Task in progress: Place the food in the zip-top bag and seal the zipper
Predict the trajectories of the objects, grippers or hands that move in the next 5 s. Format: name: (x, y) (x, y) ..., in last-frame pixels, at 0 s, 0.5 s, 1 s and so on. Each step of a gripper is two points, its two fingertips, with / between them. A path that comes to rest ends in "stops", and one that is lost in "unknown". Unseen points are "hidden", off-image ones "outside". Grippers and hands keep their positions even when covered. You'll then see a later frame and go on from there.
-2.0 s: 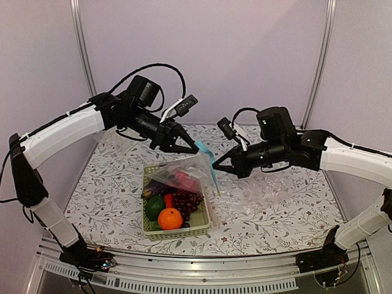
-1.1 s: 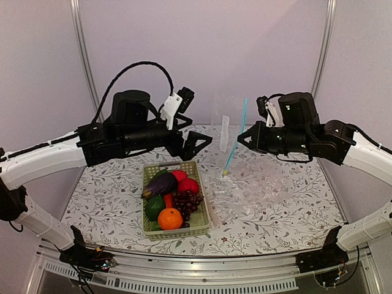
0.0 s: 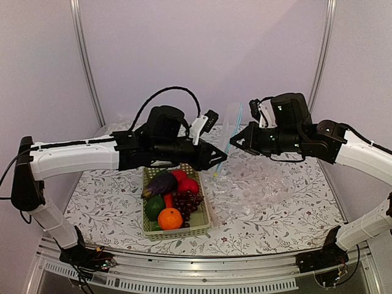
clear zip-top bag with blue zipper: (227, 137) (227, 138) (227, 138) (227, 137) (227, 137) (227, 137) (228, 138) (225, 137) (228, 140) (228, 146) (224, 151)
robot's right gripper: (231, 141)/(231, 141) (231, 141)/(231, 141) (231, 142)/(231, 142) (231, 142)/(231, 142) (231, 142)/(231, 142) (230, 142)/(231, 142) (230, 142)/(231, 142) (230, 142)/(230, 142) (230, 142)/(231, 142) (232, 146)/(244, 149) (227, 155)/(239, 156)

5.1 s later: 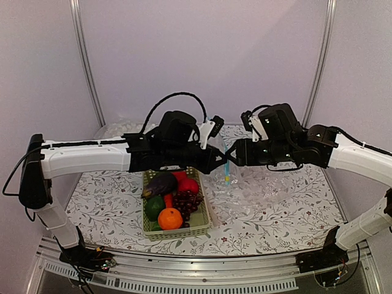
clear zip-top bag with blue zipper: (223, 152) (222, 154) (220, 157) (218, 162) (220, 167) (220, 166) (219, 162) (221, 164) (225, 166) (232, 166) (230, 167)
robot's left gripper: (227, 160)/(227, 160) (227, 161)/(227, 161) (225, 168)/(225, 168) (218, 164)/(218, 164) (222, 174)/(222, 174) (222, 175)/(222, 175) (222, 175)/(222, 175) (224, 177)/(224, 177) (208, 173)/(208, 173) (205, 169)/(219, 169) (214, 160)/(229, 159)
robot's right gripper: (226, 155)/(239, 155) (226, 156)/(234, 156) (224, 157)/(224, 157) (238, 157)/(238, 157) (221, 164)/(233, 165) (223, 168)/(235, 169) (229, 170)/(239, 171) (230, 169)/(230, 169) (236, 166)/(236, 166) (234, 169)/(234, 169) (231, 170)/(232, 170)

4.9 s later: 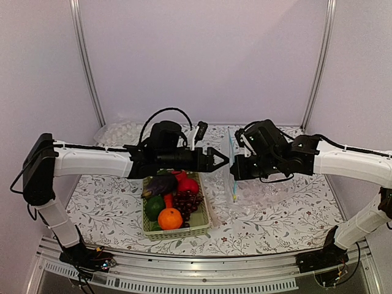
clear zip-top bag with blue zipper: (230, 167) (230, 167) (226, 170) (226, 170) (230, 171) (236, 169) (234, 169) (232, 169) (231, 170) (228, 169) (222, 168)
purple eggplant: (160, 185) (160, 185) (160, 185) (160, 185) (160, 185) (160, 185) (160, 185) (160, 185) (160, 185) (160, 173) (169, 146)
robot's left gripper: (213, 161)/(228, 160) (216, 159)/(231, 159) (213, 168)/(217, 168) (206, 169)/(206, 169) (209, 169)/(219, 171) (193, 162)/(211, 165) (151, 171)/(174, 176) (148, 174)/(170, 182) (152, 179)/(172, 187) (152, 175)/(168, 182) (165, 137)/(178, 138)
robot's right gripper: (231, 171)/(232, 171) (231, 171)/(231, 171) (234, 171)/(234, 171) (242, 166)/(242, 166) (239, 169)/(240, 169) (239, 171)/(239, 171) (237, 170)/(237, 170) (235, 171)/(235, 171) (234, 171)/(234, 171) (231, 172)/(232, 172) (224, 171)/(224, 171)

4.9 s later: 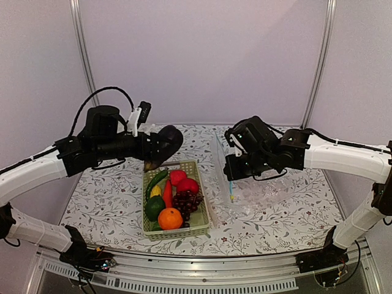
clear zip-top bag with blue zipper: (223, 168) (218, 168) (218, 165) (219, 165) (221, 165) (221, 166) (222, 166) (222, 165) (212, 169) (208, 169) (207, 169)
purple eggplant: (165, 146) (201, 140) (190, 150) (175, 172) (168, 183) (167, 184) (166, 183) (160, 160) (184, 136) (197, 128) (201, 134)
robot's left gripper: (160, 142)/(174, 144) (204, 139)/(213, 137) (186, 144)/(199, 141) (165, 171)/(181, 168) (159, 165)/(181, 163) (156, 167)/(174, 167) (161, 172)/(174, 171) (155, 151)/(167, 149) (170, 112)/(180, 115) (183, 107)/(197, 115) (187, 113)/(203, 123)
robot's right gripper: (225, 171)/(225, 171) (221, 169)/(221, 169) (222, 167)/(222, 167) (223, 167)/(223, 167) (225, 169)/(225, 169) (225, 169)/(226, 169) (225, 169)/(226, 169) (225, 169)/(226, 169) (216, 172)/(217, 172) (212, 171)/(212, 171) (212, 170)/(212, 170)

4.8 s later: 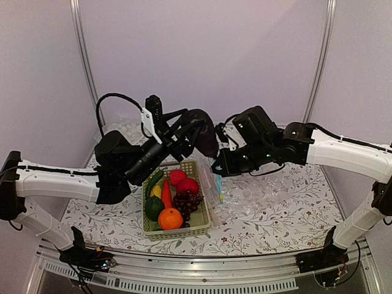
clear zip-top bag with blue zipper: (208, 169) (207, 170) (213, 171) (221, 173) (228, 176) (231, 179) (234, 178) (234, 178) (230, 178) (219, 173) (213, 171)
purple eggplant: (202, 133) (198, 135) (203, 145) (208, 154) (210, 161) (211, 168) (213, 171) (214, 175) (217, 179) (215, 177) (215, 176)
robot's left gripper: (188, 112)/(203, 121) (186, 115)/(202, 125) (194, 121)/(211, 131) (197, 135)/(213, 142) (201, 146)/(217, 147) (200, 152)/(215, 148) (200, 153)/(215, 149) (198, 160)/(211, 157) (184, 141)/(202, 137) (178, 178)/(192, 174) (186, 176)/(197, 171)
robot's right gripper: (212, 170)/(212, 170) (212, 169)/(212, 169) (215, 169)/(215, 169) (220, 164)/(220, 164) (225, 164)/(225, 164) (225, 164)/(225, 164) (225, 165)/(225, 165) (224, 163)/(224, 163) (225, 169)/(225, 169) (221, 161)/(221, 161) (219, 161)/(219, 161)

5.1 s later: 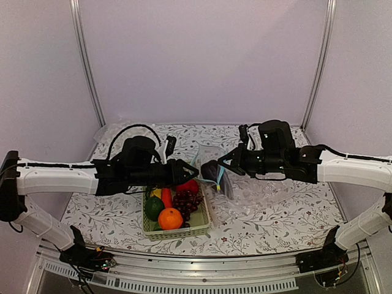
clear zip-top bag with blue zipper: (213, 172) (217, 173) (223, 177) stops
purple eggplant: (216, 177) (216, 180) (225, 185) stops
bunch of dark red grapes: (186, 205) (186, 205) (186, 205) (186, 205) (186, 205) (186, 205) (186, 205) (184, 204) (178, 183) (172, 168) (163, 175)
orange: (170, 219) (170, 219) (170, 219) (170, 219) (170, 219) (170, 219) (170, 219) (170, 219) (183, 219) (190, 220) (190, 220)
dark green avocado: (155, 208) (155, 208) (155, 208) (155, 208) (155, 208) (155, 208) (155, 208) (155, 208) (156, 215) (157, 218) (157, 218)
robot's left gripper: (190, 175)/(198, 172) (206, 166)/(206, 166) (200, 171)/(208, 169) (166, 171)/(186, 171) (180, 187)/(191, 190) (189, 199)/(200, 203) (188, 202)/(199, 206) (188, 197)/(191, 198) (177, 167)/(178, 168) (173, 153)/(174, 153) (161, 165)/(162, 165)
robot's right gripper: (219, 161)/(219, 161) (224, 168)/(225, 168) (232, 171)/(232, 171) (232, 172)/(232, 172) (230, 172)/(230, 172) stops

